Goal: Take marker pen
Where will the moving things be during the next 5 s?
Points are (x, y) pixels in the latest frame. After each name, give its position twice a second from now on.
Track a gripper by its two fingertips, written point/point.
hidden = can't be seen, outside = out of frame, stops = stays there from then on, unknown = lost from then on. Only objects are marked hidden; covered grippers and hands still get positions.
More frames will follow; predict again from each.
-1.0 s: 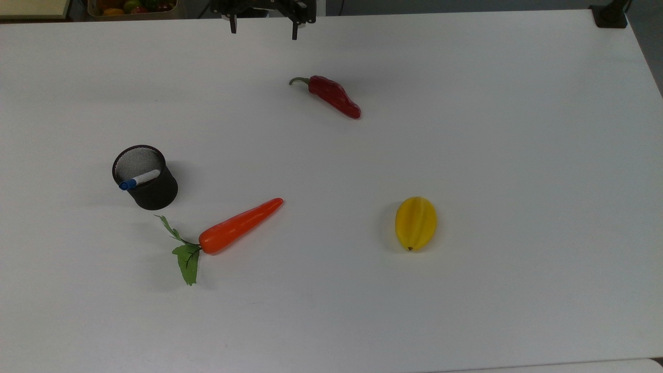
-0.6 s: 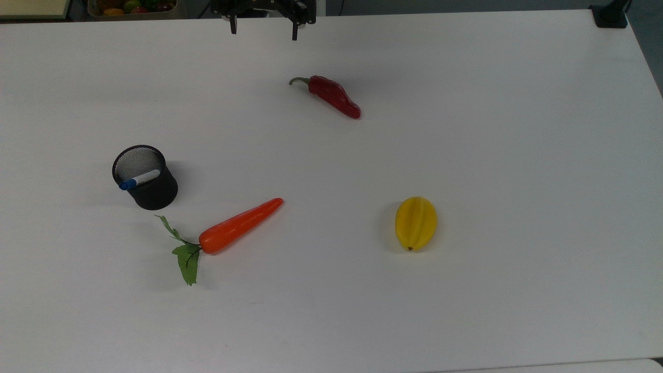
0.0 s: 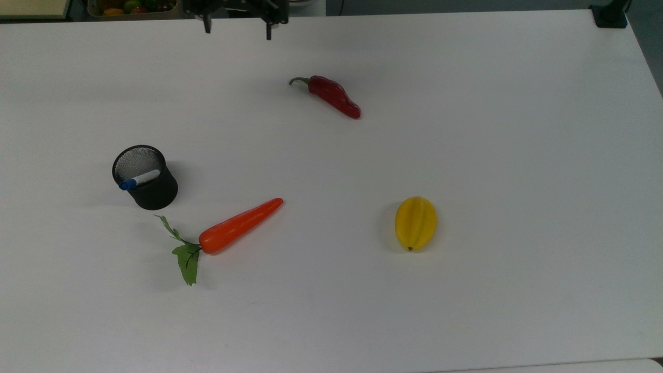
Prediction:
white marker pen with blue cap: (141, 179) (141, 179) (141, 179) (141, 179) (141, 179) (140, 179) (137, 181) (104, 157) (127, 140) (208, 112) (270, 92)
gripper: (212, 31)/(267, 38) (155, 50)/(210, 61) (111, 108)/(162, 124) (99, 157)/(146, 174) (108, 180)/(142, 193) (119, 188)/(133, 193) (117, 189)/(126, 193) (79, 163)/(89, 167) (89, 142)/(100, 146) (200, 126)/(211, 128) (264, 113)/(274, 114)

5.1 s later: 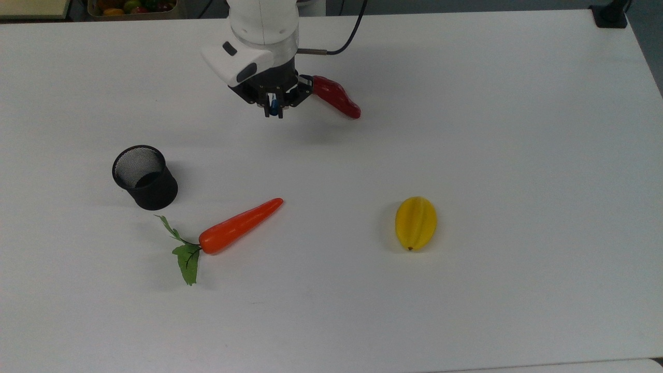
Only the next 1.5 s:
white marker pen with blue cap: (279, 89) (289, 108) (291, 141) (295, 142)
gripper: (268, 115)/(279, 116) (284, 137)/(293, 138) (273, 137)/(303, 139) (261, 132)/(310, 135)

